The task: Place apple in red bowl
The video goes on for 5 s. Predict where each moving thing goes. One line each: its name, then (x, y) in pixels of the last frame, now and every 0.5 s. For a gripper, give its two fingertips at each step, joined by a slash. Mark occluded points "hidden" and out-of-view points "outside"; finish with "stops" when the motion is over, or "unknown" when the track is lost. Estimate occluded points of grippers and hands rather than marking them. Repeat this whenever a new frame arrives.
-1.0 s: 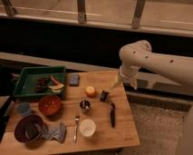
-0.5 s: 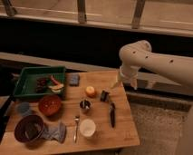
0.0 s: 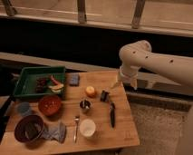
orange-red apple: (90, 91) (90, 91) (90, 91) (90, 91) (90, 91) (90, 91) (90, 91) (90, 91) (90, 91) (88, 92) (86, 92)
robot's right gripper: (113, 88)/(135, 88) (113, 88)/(135, 88) (112, 87)/(133, 87) (102, 82)/(122, 81) (87, 84)/(107, 80) (83, 84)/(104, 79) (82, 83)/(101, 81) (79, 85)/(97, 82) (77, 88)/(95, 85) (79, 92)/(96, 88) (80, 93)/(97, 90)

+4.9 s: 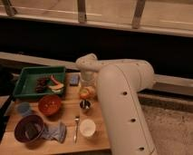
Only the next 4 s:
orange-red apple: (86, 93) (85, 90) (85, 87) (81, 82) (64, 79) (60, 78) (54, 89) (47, 99) (47, 99)
robot's right gripper: (80, 93)/(97, 90) (83, 93)/(93, 92) (87, 91)/(89, 90) (82, 82)/(83, 82) (64, 78)/(65, 77) (61, 77)/(62, 77) (56, 87)/(57, 87) (45, 100)/(47, 100) (40, 100)/(53, 97)

